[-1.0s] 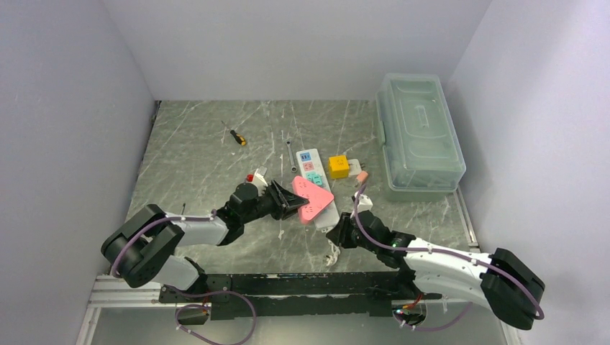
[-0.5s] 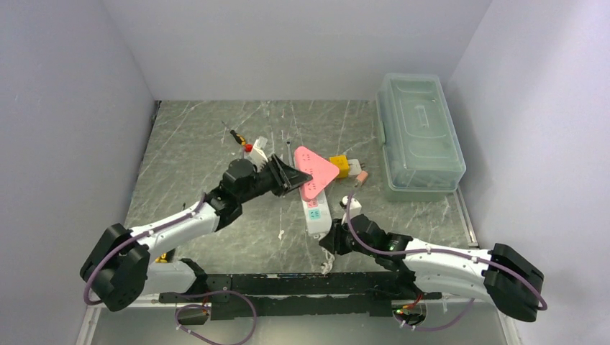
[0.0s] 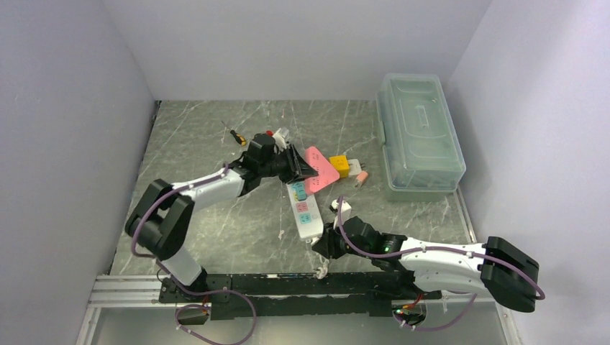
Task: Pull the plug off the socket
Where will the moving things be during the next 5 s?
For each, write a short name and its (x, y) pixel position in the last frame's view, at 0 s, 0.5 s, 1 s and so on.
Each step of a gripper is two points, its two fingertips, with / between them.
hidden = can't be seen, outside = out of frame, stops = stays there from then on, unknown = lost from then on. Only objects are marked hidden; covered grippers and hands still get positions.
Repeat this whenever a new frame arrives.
pink triangular adapter: (319, 172) (330, 177) (332, 183) stops
robot's left gripper: (312, 176)/(317, 173) (323, 182)/(328, 180) (321, 184)/(333, 181) (314, 172)/(335, 168) (256, 146)/(278, 140) (243, 167)/(262, 156) (246, 168)/(264, 158) (257, 174)/(274, 164) (269, 185)/(283, 173) (282, 180)/(287, 176) (284, 179)/(288, 175)
robot's right gripper: (313, 247)/(317, 245) (314, 247)/(318, 245) (312, 243)/(317, 241) (308, 238)/(327, 230) (305, 205)/(327, 200) (291, 199)/(307, 195) (289, 199)/(301, 194) (299, 194)/(306, 192) stops

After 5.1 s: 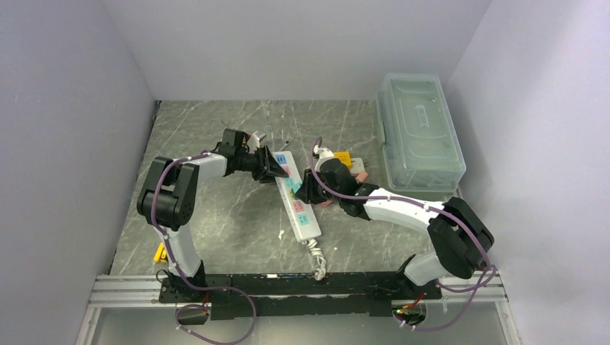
small teal plug: (297, 189) (296, 191) (299, 191) (298, 192) (297, 193) (298, 193) (296, 193) (298, 191) (311, 188) (343, 198) (352, 204)
robot's right gripper: (297, 194)/(303, 193) (295, 196)/(301, 194) (299, 195)/(304, 194) (297, 199)/(303, 197) (298, 197)/(304, 196) (298, 198)/(304, 197) (296, 200)/(302, 198) (298, 197)/(304, 196) (310, 189)/(316, 188) (351, 205)/(357, 205) (342, 202)/(362, 205)

